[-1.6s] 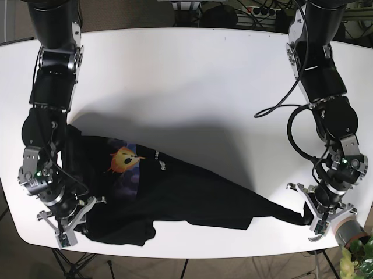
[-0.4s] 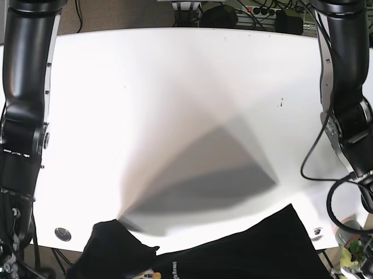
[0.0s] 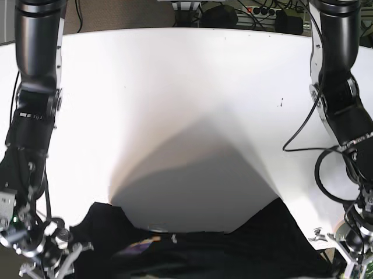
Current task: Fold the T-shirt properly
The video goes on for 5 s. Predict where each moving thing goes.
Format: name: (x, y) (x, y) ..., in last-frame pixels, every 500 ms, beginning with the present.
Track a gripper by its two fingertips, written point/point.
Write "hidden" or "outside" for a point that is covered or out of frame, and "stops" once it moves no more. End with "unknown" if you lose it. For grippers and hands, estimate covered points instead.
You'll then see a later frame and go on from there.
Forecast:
black T-shirt: (201, 256) (191, 218) (181, 182) (184, 160) (188, 149) stops
robot's left gripper: (334, 277)/(332, 277) (323, 216)/(322, 215) (319, 153)/(318, 152) (323, 118)/(322, 118) (329, 102)/(328, 101) (323, 123)/(322, 122) (318, 134)/(317, 134) (332, 153)/(313, 145) (340, 147)/(322, 142) (306, 141)/(295, 136) (293, 133)/(285, 129)
robot's right gripper: outside (72, 210)/(70, 210) (80, 147)/(78, 147) (89, 113)/(87, 113) (93, 93)/(92, 93) (89, 93)/(88, 93) (88, 103)/(87, 103) (86, 113)/(64, 111) (81, 107)/(58, 106) (99, 104)/(92, 105) (99, 110)/(92, 110)

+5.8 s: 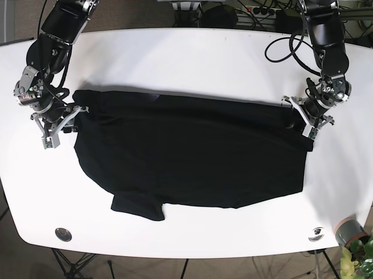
robot's right gripper: (80, 129)/(72, 130) (121, 131)/(97, 140) (121, 131)/(97, 141) (117, 123)/(102, 130) (112, 124)/(111, 125) (91, 137)/(90, 137) (104, 138)/(86, 143) (121, 126)/(104, 132) (124, 121)/(111, 126) (119, 124)/(115, 126) (121, 123)/(111, 127)

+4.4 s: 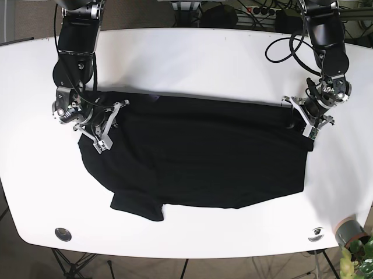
robot's left gripper: (297, 130)/(289, 127) (297, 130)/(289, 127) (297, 130)/(289, 127) (297, 130)/(289, 127) (298, 130)/(291, 126) (298, 130)/(291, 126) (299, 130)/(291, 126) (302, 136)/(295, 132) (309, 149)/(293, 141) (330, 149)/(313, 144) (327, 135)/(312, 133)
robot's right gripper: (119, 124)/(116, 125) (121, 123)/(111, 128) (117, 123)/(116, 123) (107, 131)/(105, 131) (99, 146)/(97, 146) (99, 158)/(90, 160) (92, 142)/(69, 147) (85, 110)/(63, 111) (97, 98)/(76, 98) (96, 96)/(89, 96) (95, 96)/(92, 96)

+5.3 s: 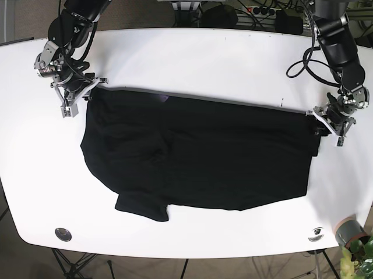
black T-shirt: (195, 151) (198, 149) (200, 124) (197, 104) (196, 97) stops
robot's left gripper: (322, 135)/(314, 134) (318, 130)/(317, 129) (325, 96)/(324, 96) (322, 69)/(321, 68) (331, 72)/(316, 66) (341, 103)/(325, 97) (336, 139)/(320, 132) (338, 160)/(322, 155) (333, 158)/(317, 152) (333, 153)/(317, 146) (343, 151)/(325, 147)
robot's right gripper: (95, 98)/(92, 98) (95, 96)/(92, 96) (85, 77)/(82, 78) (80, 53)/(78, 53) (86, 54)/(67, 57) (80, 89)/(59, 92) (96, 118)/(75, 123) (107, 145)/(87, 149) (127, 166)/(109, 167) (135, 163)/(117, 164) (141, 163)/(130, 164)

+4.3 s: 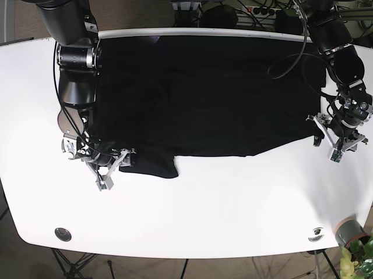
black T-shirt: (195, 97) (196, 97) (196, 98) (197, 98) (197, 99) (198, 100) (199, 105) (198, 95) (200, 84) (200, 76) (199, 73)
robot's left gripper: (333, 153)/(317, 146) (332, 151)/(317, 145) (360, 149)/(330, 149) (346, 137)/(318, 139) (330, 128)/(305, 130) (312, 134)/(311, 134) (314, 141)/(313, 141) (315, 133)/(313, 132) (324, 124)/(322, 124) (323, 105)/(321, 105) (340, 107)/(323, 101)
robot's right gripper: (134, 162)/(116, 164) (140, 163)/(122, 165) (136, 164)/(135, 164) (135, 170)/(133, 170) (136, 169)/(134, 169) (132, 176)/(131, 176) (111, 175)/(109, 176) (98, 147)/(96, 147) (88, 109)/(86, 109) (92, 87)/(91, 87) (97, 72)/(79, 74)

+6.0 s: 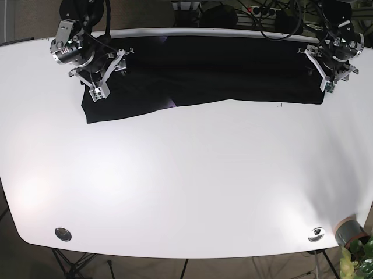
black T-shirt: (199, 73) (195, 88) (188, 104) (188, 103) (188, 103) (192, 105) (195, 106) (195, 102) stops
robot's left gripper: (326, 82)/(309, 76) (319, 95)/(302, 90) (320, 116)/(303, 109) (324, 143)/(301, 139) (299, 144)/(278, 140) (295, 144)/(294, 144) (310, 145)/(309, 145) (324, 133)/(307, 127) (333, 136)/(314, 130) (319, 121)/(301, 116) (323, 127)/(305, 122)
robot's right gripper: (126, 74)/(107, 79) (124, 87)/(106, 91) (115, 104)/(97, 108) (114, 103)/(96, 107) (116, 103)/(99, 107) (116, 103)/(99, 107) (117, 103)/(99, 107) (117, 103)/(100, 107) (114, 108)/(96, 113) (120, 113)/(101, 118) (129, 104)/(111, 109)

